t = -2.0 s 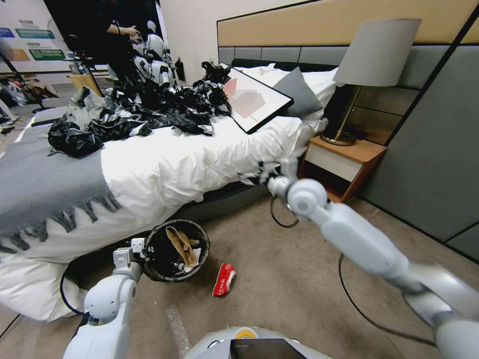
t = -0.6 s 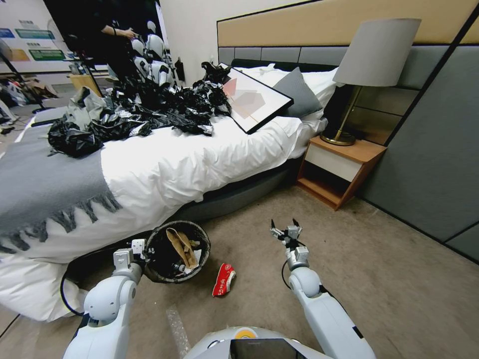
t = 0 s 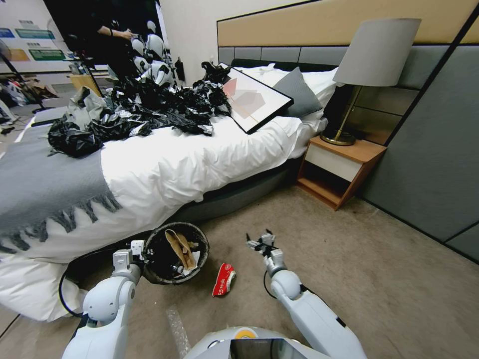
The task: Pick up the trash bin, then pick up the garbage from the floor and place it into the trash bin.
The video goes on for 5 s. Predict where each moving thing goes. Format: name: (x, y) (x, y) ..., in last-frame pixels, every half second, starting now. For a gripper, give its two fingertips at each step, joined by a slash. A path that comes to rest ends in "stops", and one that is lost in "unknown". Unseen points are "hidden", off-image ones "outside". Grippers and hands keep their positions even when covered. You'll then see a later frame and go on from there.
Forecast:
trash bin with black liner: (175, 254) (175, 254) (174, 255) (174, 256) (174, 257) (175, 256) (175, 256) (175, 256) (173, 252) (170, 237) (170, 232)
crushed red paper cup: (224, 280) (224, 280) (224, 280) (222, 280) (221, 281) (222, 281) (225, 281) (227, 282) (229, 283) (227, 283) (234, 244)
robot's left gripper: (151, 246)/(151, 246) (149, 247)/(149, 247) (150, 248)/(150, 248) (151, 249)/(151, 249) (151, 249)/(151, 249) (151, 249)/(151, 249) (151, 249)/(152, 249) (151, 249)/(151, 249) (149, 245)/(149, 245) (139, 224)/(139, 224) (142, 221)/(142, 221)
robot's right gripper: (264, 231)/(245, 236) (247, 246)/(230, 253) (241, 261)/(223, 266) (239, 273)/(222, 275) (237, 276)/(219, 277) (235, 276)/(220, 277) (230, 277)/(224, 277) (227, 277)/(227, 277) (228, 277)/(228, 277) (228, 277)/(228, 277) (236, 239)/(236, 239)

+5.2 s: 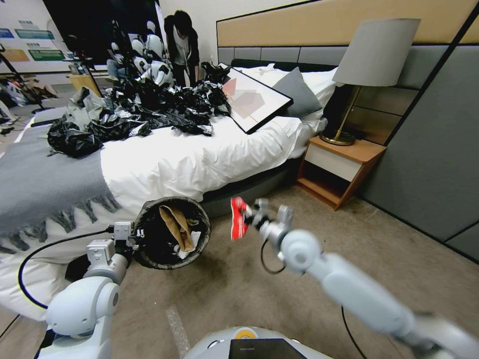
crushed red paper cup: (239, 218) (226, 165) (180, 155) (166, 199) (180, 220) (172, 225) (170, 239) (169, 250) stops
robot's right gripper: (239, 214)/(239, 214) (223, 150)/(223, 150) (172, 140)/(171, 140) (164, 192)/(164, 192) (179, 209)/(179, 209) (171, 211)/(164, 213) (178, 209)/(156, 213) (188, 203)/(162, 208) (252, 139)/(227, 144) (355, 149)/(323, 151) (366, 203)/(336, 202)

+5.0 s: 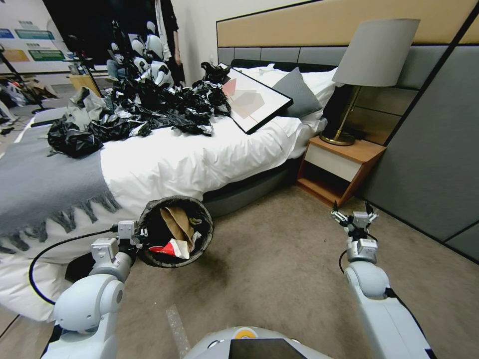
robot's right gripper: (366, 203)/(336, 202) (365, 204)/(334, 202) (360, 204)/(330, 203) (357, 205)/(328, 204) (355, 206)/(326, 205) (354, 207)/(325, 206) (352, 208)/(323, 207) (349, 209)/(321, 208) (347, 209)/(319, 208) stops

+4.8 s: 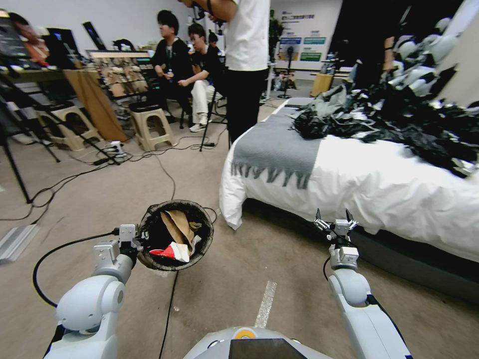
trash bin with black liner: (175, 235) (175, 236) (175, 236) (175, 236) (175, 236) (176, 238) (177, 239) (176, 245) (174, 250) (172, 256) (173, 255)
crushed red paper cup: (171, 252) (171, 252) (171, 252) (171, 252) (172, 252) (173, 253) (174, 254) (172, 258) (170, 261) (168, 264) (167, 263)
robot's left gripper: (147, 225)/(148, 225) (148, 225)/(148, 225) (147, 226)/(148, 226) (147, 225)/(148, 225) (147, 226)/(147, 226) (149, 226)/(150, 226) (153, 233)/(154, 233) (151, 249)/(151, 249) (150, 258)/(150, 258) (145, 258)/(154, 255) (127, 224)/(154, 221)
robot's right gripper: (345, 210)/(318, 209) (344, 210)/(317, 210) (343, 211)/(316, 210) (342, 211)/(315, 211) (341, 212)/(313, 211) (340, 212)/(313, 212) (335, 213)/(309, 213) (328, 214)/(303, 215) (325, 217)/(299, 217) stops

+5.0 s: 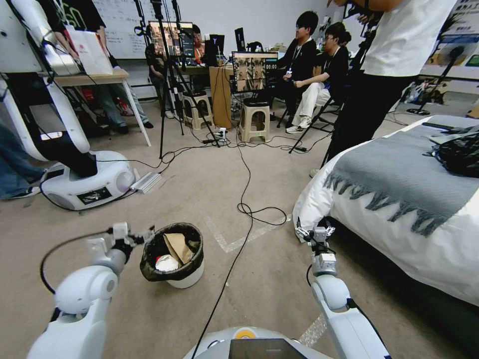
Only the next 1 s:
robot's left gripper: (127, 224)/(154, 221) (109, 194)/(146, 195) (115, 214)/(148, 212)

